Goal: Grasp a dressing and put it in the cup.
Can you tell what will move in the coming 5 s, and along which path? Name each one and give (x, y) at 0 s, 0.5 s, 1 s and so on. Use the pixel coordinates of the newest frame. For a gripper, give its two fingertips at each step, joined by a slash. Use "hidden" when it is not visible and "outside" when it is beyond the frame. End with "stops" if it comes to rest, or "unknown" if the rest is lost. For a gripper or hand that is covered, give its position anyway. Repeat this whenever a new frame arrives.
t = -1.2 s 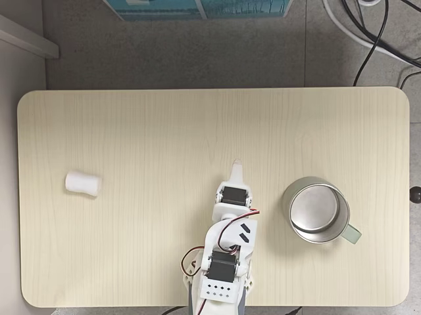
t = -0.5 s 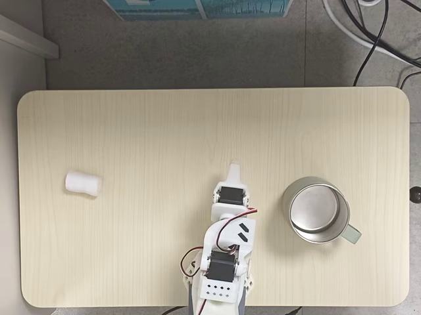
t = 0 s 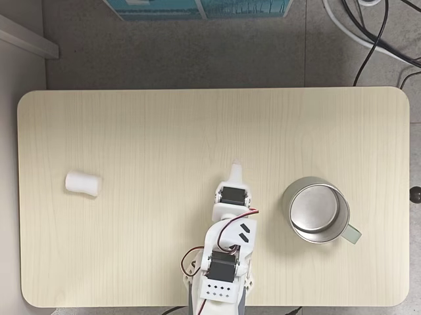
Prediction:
white dressing roll: (83, 183) (83, 183) (83, 183) (83, 183) hidden (83, 183) (83, 183) (80, 180) (74, 176) (39, 154) (88, 114)
white robot gripper: (237, 160)/(237, 163) (221, 156)/(221, 160) (170, 166)/(174, 172) (119, 176)/(128, 184) (79, 177)/(98, 191) (63, 168)/(93, 188) (58, 163)/(89, 184) (60, 167)/(85, 183) (61, 170)/(79, 182) (30, 148)/(43, 158) (82, 109)/(91, 119)

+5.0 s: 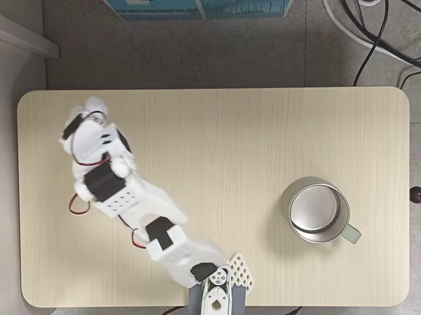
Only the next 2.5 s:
white dressing roll: (88, 114) (203, 140) (298, 179) (331, 208) (324, 219) (313, 217)
white robot gripper: (82, 109)/(91, 119) (205, 128)/(205, 143) (306, 170)/(297, 183) (340, 202)/(326, 213) (337, 212)/(321, 226) (342, 205)/(317, 228)

